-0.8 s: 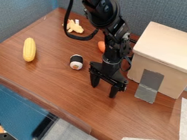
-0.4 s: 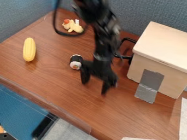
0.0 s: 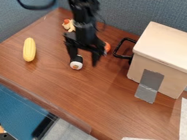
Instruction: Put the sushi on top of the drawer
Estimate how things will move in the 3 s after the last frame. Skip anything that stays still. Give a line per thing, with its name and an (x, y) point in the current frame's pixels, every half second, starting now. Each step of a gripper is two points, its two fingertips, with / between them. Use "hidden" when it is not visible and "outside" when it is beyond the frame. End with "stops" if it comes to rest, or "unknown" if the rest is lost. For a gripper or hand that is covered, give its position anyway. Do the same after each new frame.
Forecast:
sushi roll: (76, 62) (76, 62) (76, 63) (93, 48) (129, 31) (156, 34) (162, 37)
robot gripper: (73, 59)/(94, 66) (69, 58)/(88, 63) (69, 62)/(85, 67) (86, 49)/(100, 52) (121, 33)/(137, 36) (146, 37)/(163, 41) (151, 34)/(173, 40)

